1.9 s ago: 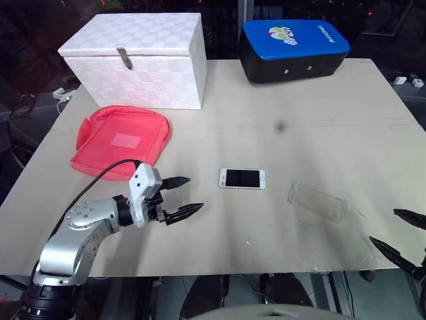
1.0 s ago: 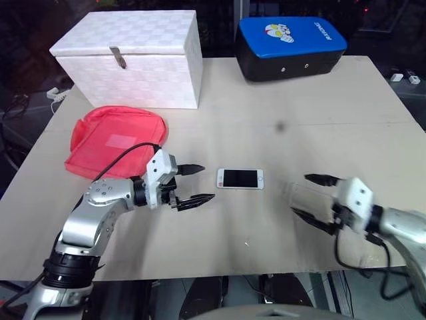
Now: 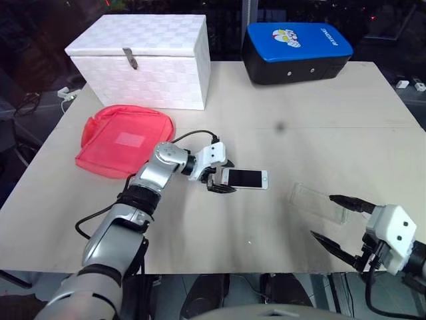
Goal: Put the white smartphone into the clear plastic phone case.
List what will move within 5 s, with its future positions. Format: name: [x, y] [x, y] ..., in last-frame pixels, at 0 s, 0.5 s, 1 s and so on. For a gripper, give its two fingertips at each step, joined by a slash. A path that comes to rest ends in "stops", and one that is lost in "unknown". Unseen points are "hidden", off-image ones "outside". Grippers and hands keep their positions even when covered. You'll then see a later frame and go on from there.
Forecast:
white smartphone: [244, 179] [250, 185] [259, 169] [265, 158] [278, 167] [298, 173] [307, 180] [312, 184] [313, 185] [310, 185] [307, 184]
clear plastic phone case: [318, 203] [318, 203] [312, 201] [268, 197] [240, 193] [240, 193] [240, 193] [242, 193] stops
left gripper: [235, 166]/[236, 190] [238, 175]/[240, 196] [245, 161]/[249, 181] [250, 151]/[255, 171] [263, 159]/[265, 179] [284, 164]/[286, 184] [294, 161]/[297, 186] [251, 179]/[251, 209] [251, 197]/[251, 206] [248, 185]/[250, 209] [225, 182]/[231, 215]
right gripper: [329, 197]/[310, 231] [335, 194]/[314, 223] [313, 201]/[305, 214] [259, 204]/[259, 208] [238, 191]/[234, 217] [310, 208]/[295, 229] [347, 213]/[325, 232] [332, 203]/[315, 225] [332, 197]/[317, 219] [323, 175]/[312, 201] [316, 171]/[310, 197]

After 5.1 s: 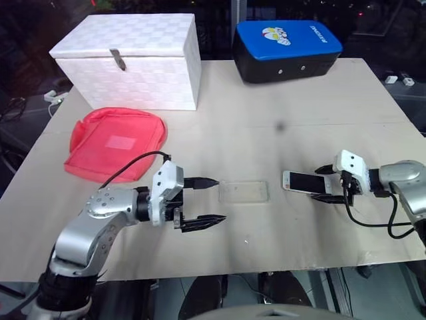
white smartphone: [307, 183] [297, 183] [264, 189] [257, 192] [257, 193] [257, 193] [257, 193] [257, 193] [254, 192] [250, 190] [250, 190]
left gripper: [219, 183]/[226, 217] [198, 183]/[209, 212] [194, 181]/[205, 208] [196, 182]/[207, 208] [198, 183]/[210, 210] [202, 184]/[213, 212] [205, 186]/[216, 214] [214, 194]/[218, 205] [222, 196]/[223, 198] stops
right gripper: [314, 171]/[310, 197] [303, 174]/[301, 196] [270, 177]/[270, 203] [262, 180]/[265, 206] [256, 183]/[259, 209] [247, 187]/[248, 203] [237, 192]/[238, 197] [271, 188]/[271, 191] [283, 185]/[283, 187] [277, 180]/[278, 183] [262, 182]/[262, 184]

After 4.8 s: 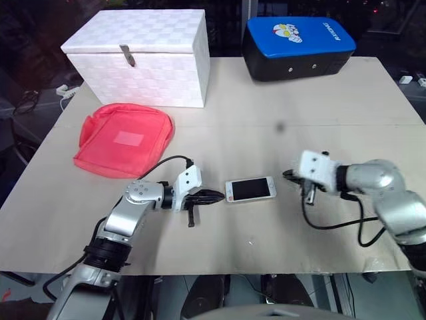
left gripper: [224, 195]/[224, 197] [221, 193]/[221, 195] [223, 192]/[223, 195] [227, 191]/[227, 194] [227, 190]/[227, 193] [238, 183]/[238, 186] [246, 183]/[247, 186] [245, 189]/[245, 192] [245, 191]/[245, 193] stops
right gripper: [282, 173]/[283, 176] [231, 194]/[231, 197] [252, 177]/[253, 180] [271, 178]/[272, 181] [276, 185]/[276, 188] [279, 181]/[279, 184] [275, 179]/[275, 181] [269, 181]/[269, 183] [273, 183]/[273, 185] [278, 187]/[278, 190] [280, 191]/[280, 194]

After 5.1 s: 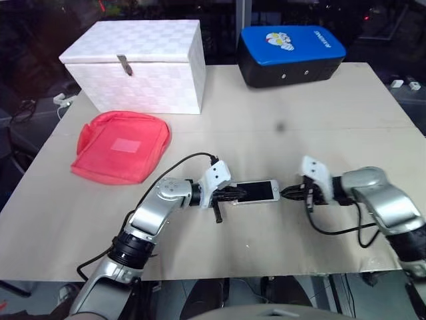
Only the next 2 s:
left gripper: [247, 192]/[247, 195] [246, 190]/[246, 193] [246, 193]/[246, 196] [246, 201]/[246, 203] [234, 182]/[241, 193]
right gripper: [280, 192]/[280, 195] [271, 195]/[271, 198] [270, 195]/[270, 197] [268, 197]/[268, 200] [288, 185]/[282, 199]

